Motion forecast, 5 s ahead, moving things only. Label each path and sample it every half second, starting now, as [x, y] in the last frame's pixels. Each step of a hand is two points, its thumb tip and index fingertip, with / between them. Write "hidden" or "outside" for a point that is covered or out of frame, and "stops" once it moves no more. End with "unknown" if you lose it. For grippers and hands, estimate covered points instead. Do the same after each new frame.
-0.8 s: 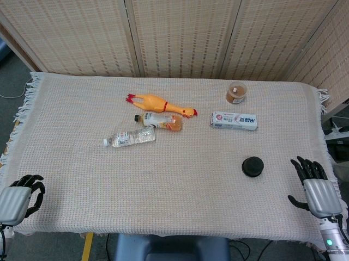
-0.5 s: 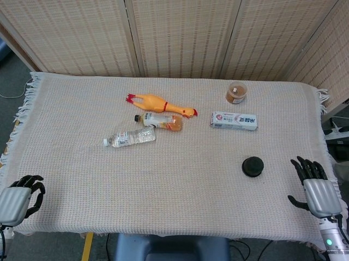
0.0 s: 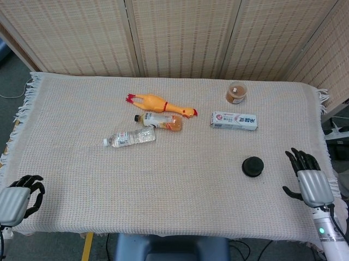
black dice cup lid: [254, 166] [254, 166] [254, 166] [254, 166] [254, 166] [249, 160] [242, 151] [258, 151] [253, 146] [246, 148] [251, 161]
black dice cup base: [252, 167] [252, 167] [252, 167] [252, 167] [252, 167] [249, 161] [242, 151] [258, 152] [253, 146] [246, 148] [250, 161]
right robot hand: [283, 187]/[286, 152] [268, 180]/[268, 145] [253, 175]/[250, 145] [249, 180]/[245, 150] [251, 178]/[247, 153] [247, 171]/[244, 148] [239, 162]/[239, 140] [255, 162]/[254, 140] [249, 157]/[249, 135] [242, 159]/[243, 136] [248, 171]/[246, 149]

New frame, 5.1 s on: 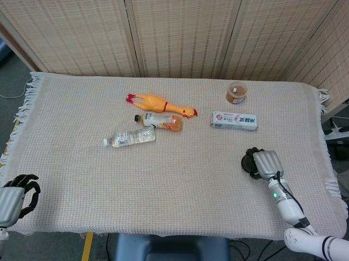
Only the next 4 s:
black dice cup lid: [252, 164] [252, 166] [252, 168] [252, 167] [251, 166] [251, 166] [252, 166] [254, 164] [268, 177]
right robot hand: [250, 174]/[246, 152] [250, 176]/[246, 155] [251, 179]/[246, 156] [253, 179]/[246, 153] [255, 178]/[248, 147] [256, 178]/[250, 154] [256, 175]/[252, 154] [256, 175]/[254, 153] [271, 187]/[268, 165]

